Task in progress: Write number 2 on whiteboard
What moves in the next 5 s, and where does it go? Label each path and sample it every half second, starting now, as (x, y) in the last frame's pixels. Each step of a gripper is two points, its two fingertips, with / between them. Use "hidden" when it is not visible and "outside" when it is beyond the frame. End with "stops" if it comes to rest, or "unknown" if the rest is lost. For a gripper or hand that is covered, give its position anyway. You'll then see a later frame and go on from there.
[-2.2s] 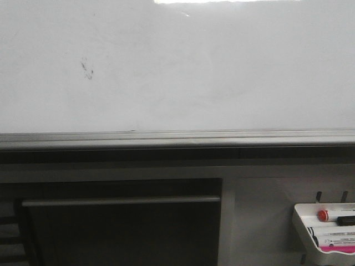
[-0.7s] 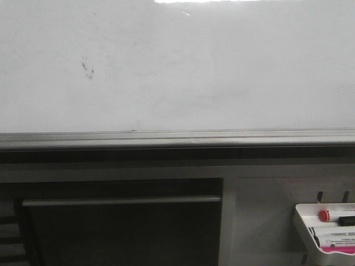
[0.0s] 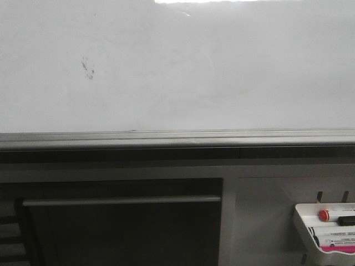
black whiteboard marker with taped red pad: hidden hidden hidden hidden hidden hidden hidden hidden (141, 21) (143, 18) (145, 13)
left gripper: outside outside outside outside outside outside outside outside (121, 65)/(126, 40) (122, 61)/(127, 37) (124, 55)/(128, 31)

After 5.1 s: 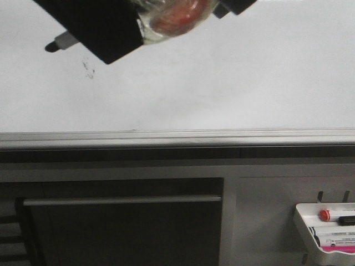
black whiteboard marker with taped red pad: (145, 12) (158, 4) (158, 2) hidden hidden hidden (264, 5) (214, 12) (209, 32) (202, 37) (194, 65)
left gripper: (125, 53)/(129, 30) (139, 42)/(141, 20) (137, 40)/(140, 18) outside outside outside outside outside outside outside outside
right gripper: (235, 12)/(219, 16) (230, 12)/(221, 14) (231, 10)/(222, 12) outside outside outside (310, 7)/(299, 1) (254, 16)/(240, 10) (237, 37)/(223, 28) (228, 40)/(213, 34) (219, 68)/(203, 63)

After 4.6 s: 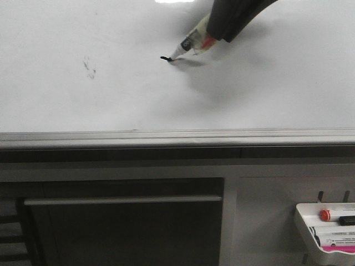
black whiteboard marker with taped red pad: (201, 37) (192, 72) (185, 42) (178, 12) (181, 2) (191, 4) (199, 6) (201, 4) (202, 3) hidden hidden
left gripper: outside outside outside (23, 11)/(14, 1) (66, 23)/(53, 10) (138, 42)/(117, 24) (195, 57)/(169, 35) (187, 46)/(179, 27) (187, 47)/(179, 27) (63, 8)/(55, 0) outside
right gripper: (227, 40)/(211, 34) (217, 75)/(201, 70) outside outside outside outside outside outside outside outside outside

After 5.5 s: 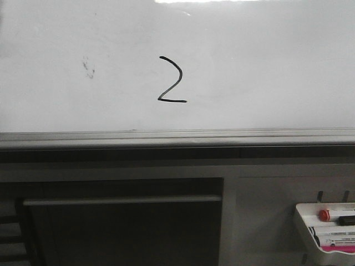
black whiteboard marker with taped red pad: hidden (0, 23) (1, 27) (1, 30) stops

